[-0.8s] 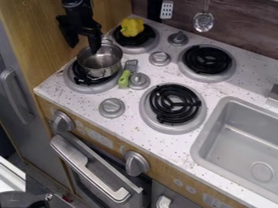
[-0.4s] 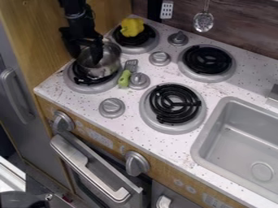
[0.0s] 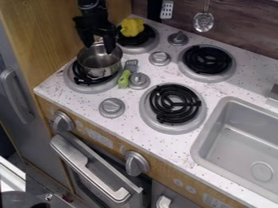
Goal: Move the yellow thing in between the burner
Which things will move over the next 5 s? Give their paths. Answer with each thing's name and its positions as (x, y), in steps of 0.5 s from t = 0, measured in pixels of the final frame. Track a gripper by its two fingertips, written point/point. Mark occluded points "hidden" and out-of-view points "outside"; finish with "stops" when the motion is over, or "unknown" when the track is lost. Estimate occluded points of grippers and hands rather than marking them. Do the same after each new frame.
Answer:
yellow bell pepper: (132, 27) (132, 27) (132, 27) (132, 27) (132, 27) (132, 27) (132, 27) (133, 26) (143, 31) (158, 52) (169, 64)
black robot gripper: (88, 47)/(109, 53) (98, 35)/(119, 42) (105, 39)/(126, 46) (111, 38)/(131, 45) (113, 32)/(132, 38) (115, 36)/(134, 41) (117, 38)/(135, 43) (121, 38)/(135, 42) (129, 44)/(142, 49) (144, 64)/(156, 68) (155, 76)/(167, 79)

